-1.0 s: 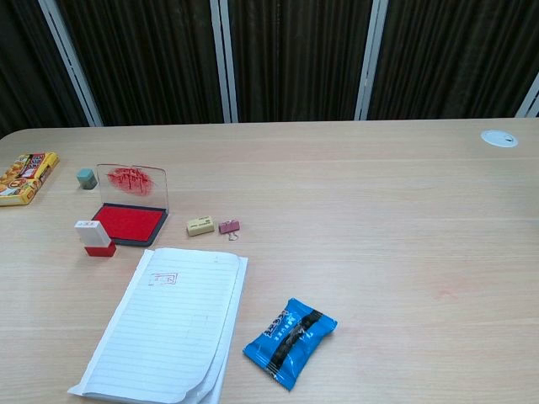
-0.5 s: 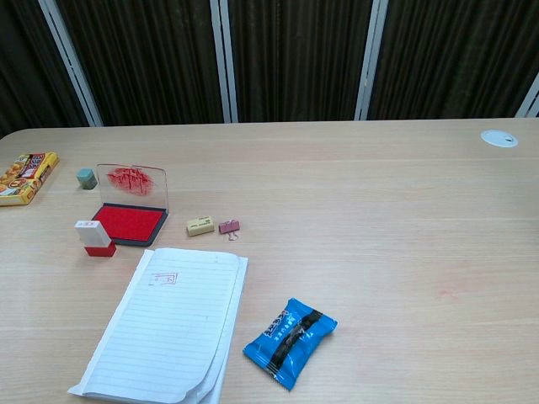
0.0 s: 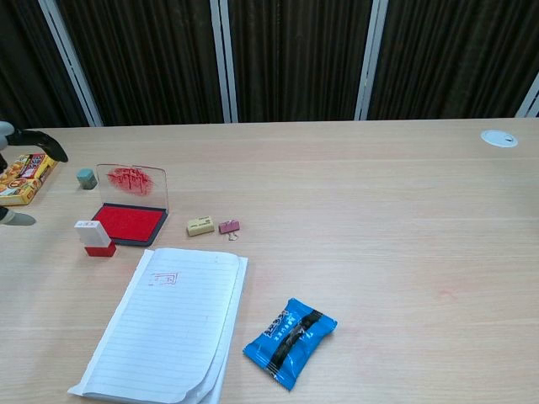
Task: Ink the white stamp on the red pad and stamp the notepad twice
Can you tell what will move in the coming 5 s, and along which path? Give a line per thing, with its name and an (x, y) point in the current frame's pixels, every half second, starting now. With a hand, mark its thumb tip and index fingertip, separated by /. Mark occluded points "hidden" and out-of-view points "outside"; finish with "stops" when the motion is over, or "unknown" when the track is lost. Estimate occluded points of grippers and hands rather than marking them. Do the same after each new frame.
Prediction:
white stamp with red base: (96, 238) (96, 238) (96, 238) (96, 238) (96, 238) (98, 238) (94, 205) (110, 199) (116, 210) (116, 213) (120, 205)
silver robot hand: (35, 221)/(66, 160) (72, 231)/(90, 197) (83, 238)/(99, 209) (90, 237)/(100, 217) (93, 237)/(99, 221) (95, 237)/(99, 221) (92, 204)/(96, 189) (109, 197)/(112, 183) (119, 208)/(119, 194) (120, 214)/(121, 198) (123, 206)/(125, 190)

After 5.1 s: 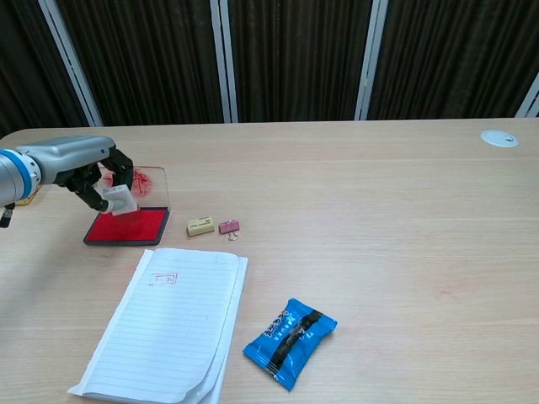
white stamp with red base: (121, 203) (151, 227) (166, 282) (166, 300) (164, 308) (163, 308) (157, 289) (124, 240) (89, 259) (93, 268) (92, 270)
silver robot hand: (124, 204)/(125, 188) (149, 227)/(157, 210) (165, 284)/(173, 267) (166, 303)/(172, 286) (165, 314)/(171, 296) (163, 313)/(169, 296) (157, 292)/(162, 274) (124, 243)/(128, 225) (88, 261)/(92, 245) (92, 269)/(103, 251) (85, 268)/(106, 243)

